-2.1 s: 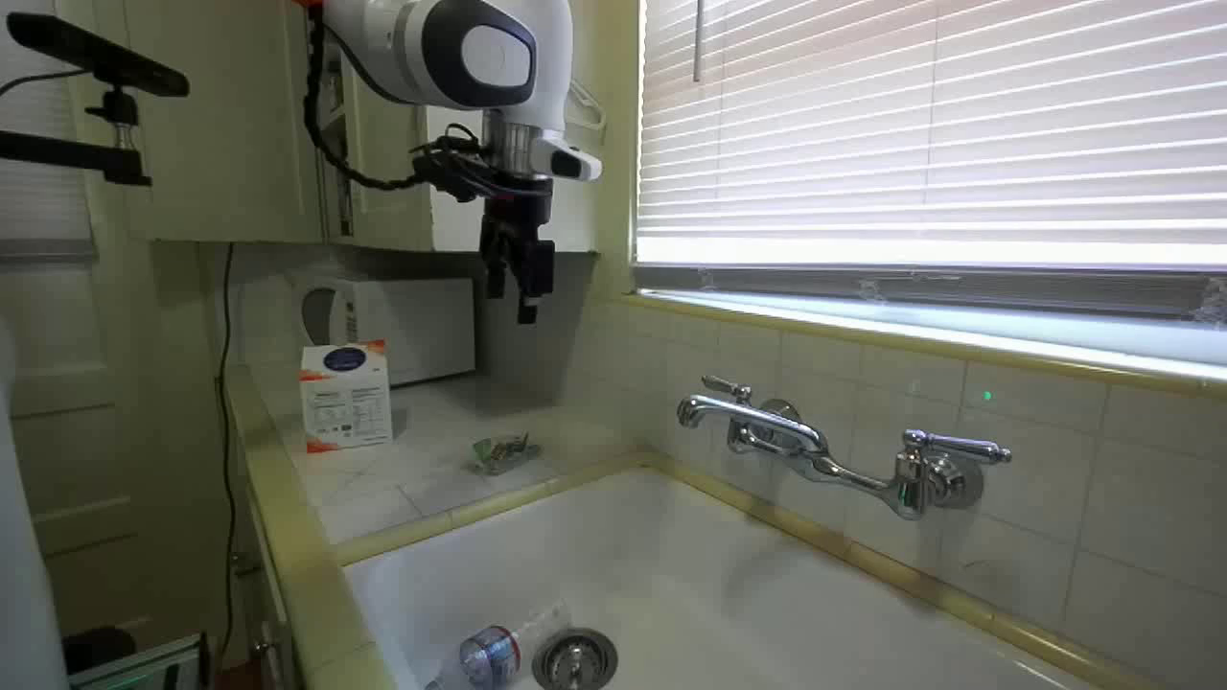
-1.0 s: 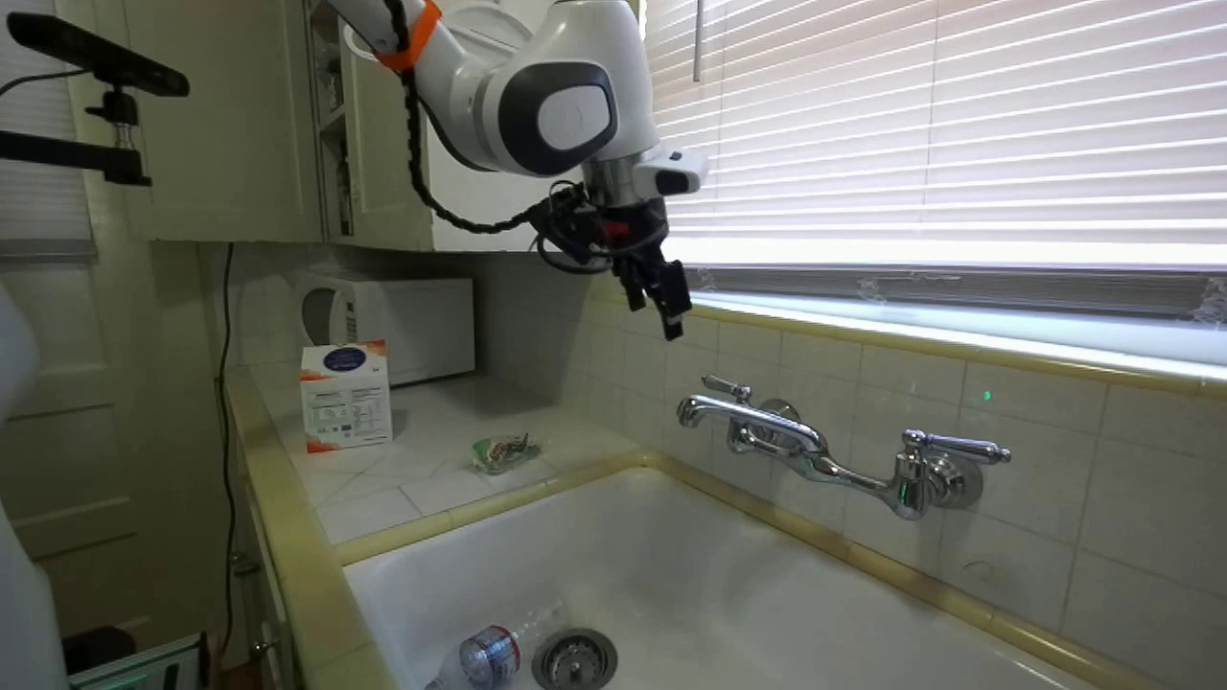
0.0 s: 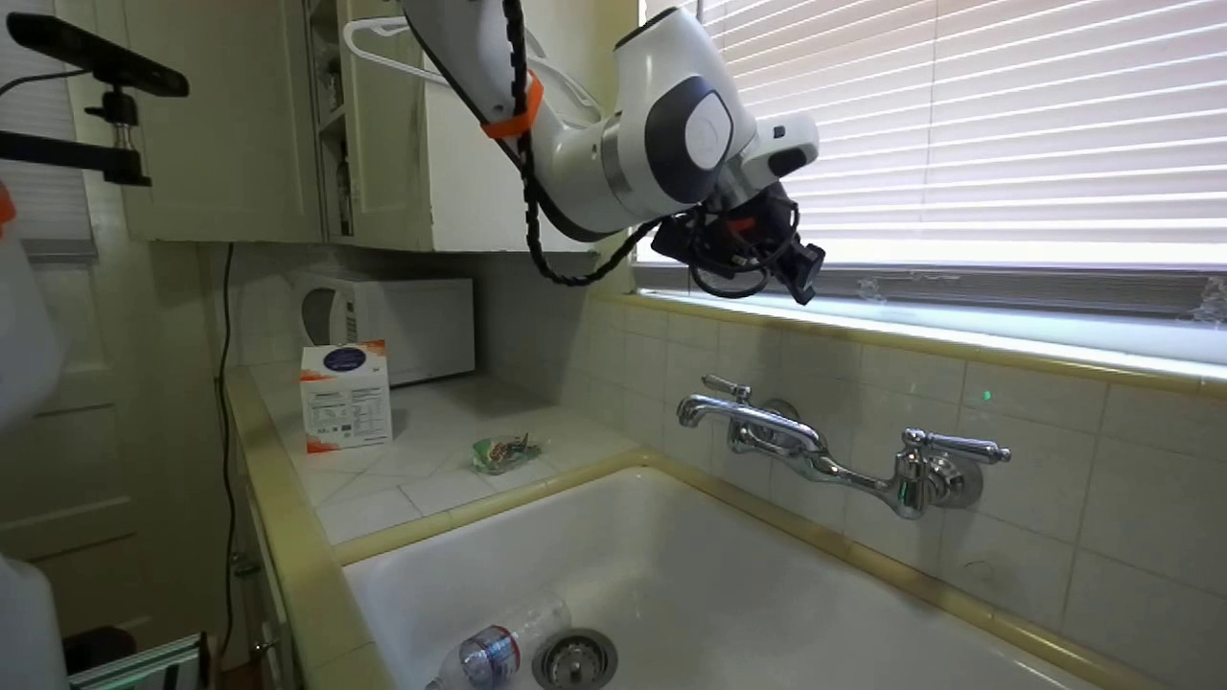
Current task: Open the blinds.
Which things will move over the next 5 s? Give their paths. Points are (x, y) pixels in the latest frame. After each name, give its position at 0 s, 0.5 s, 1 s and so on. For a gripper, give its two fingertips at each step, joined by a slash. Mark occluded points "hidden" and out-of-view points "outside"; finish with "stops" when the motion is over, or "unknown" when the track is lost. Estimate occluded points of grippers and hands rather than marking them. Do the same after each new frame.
white window blinds: (932, 153) (932, 153) (932, 153) (932, 153) (932, 153) (932, 153) (932, 153) (932, 153) (932, 151) (930, 131) (921, 94)
gripper: (805, 300)/(804, 300) (830, 300)/(829, 300) (832, 300)/(831, 300) (847, 295)/(846, 295) (846, 310)/(845, 310) (858, 319)/(858, 319) (862, 317)/(861, 317) (863, 316)/(862, 316) (862, 314)/(861, 314) (869, 258)/(869, 258) (874, 199)/(874, 199)

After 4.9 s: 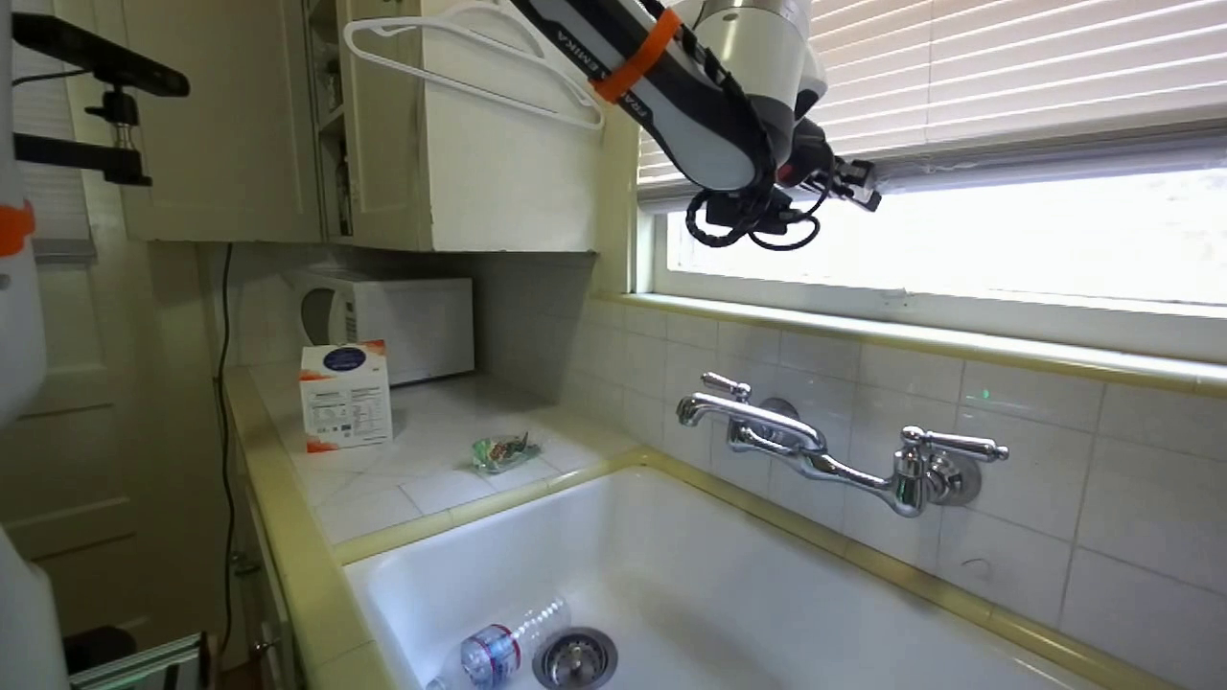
white window blinds: (924, 98) (913, 85) (903, 73) (881, 58) (834, 46) (783, 38) (754, 36) (754, 36) (767, 36) stops
gripper: (874, 205)/(873, 205) (875, 179)/(875, 179) (877, 148)/(876, 148) (882, 122)/(882, 122) (887, 84)/(887, 84) (892, 45)/(891, 45) (893, 27)/(892, 28) (892, 42)/(892, 42) (884, 71)/(883, 72) (862, 157)/(861, 157) (819, 166)/(808, 168)

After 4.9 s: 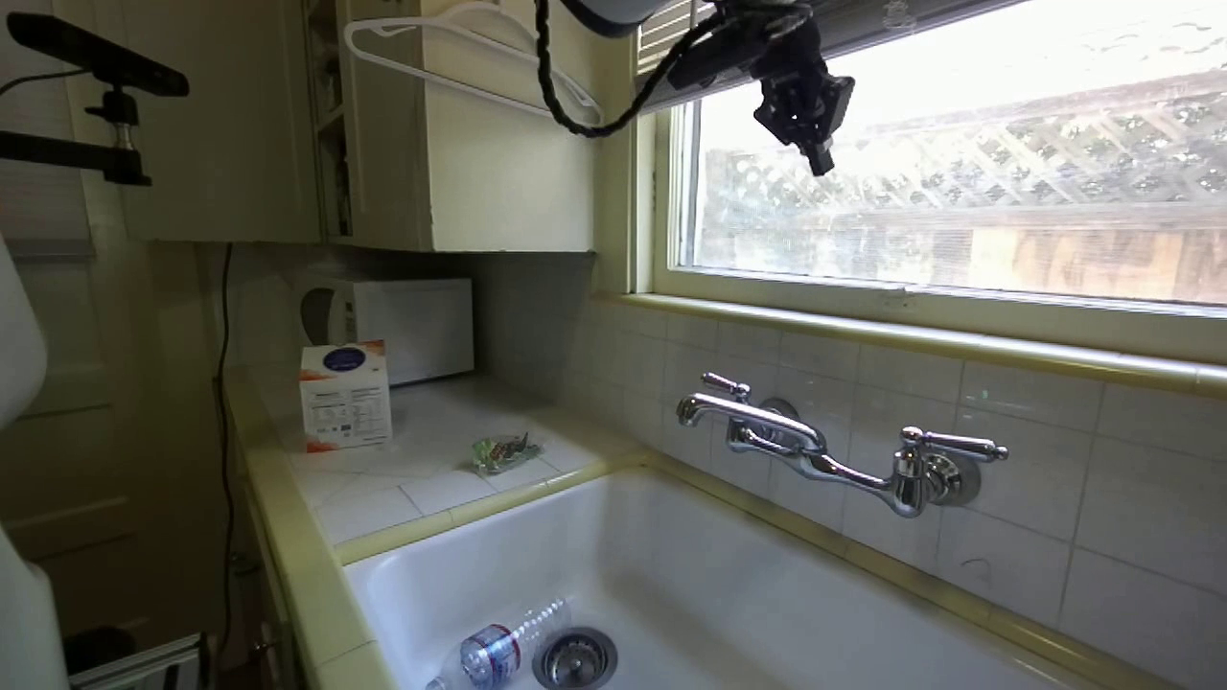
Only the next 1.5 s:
gripper: (827, 172)/(826, 172) (787, 126)/(743, 139) (762, 37)/(678, 62) (761, 31)/(675, 56)

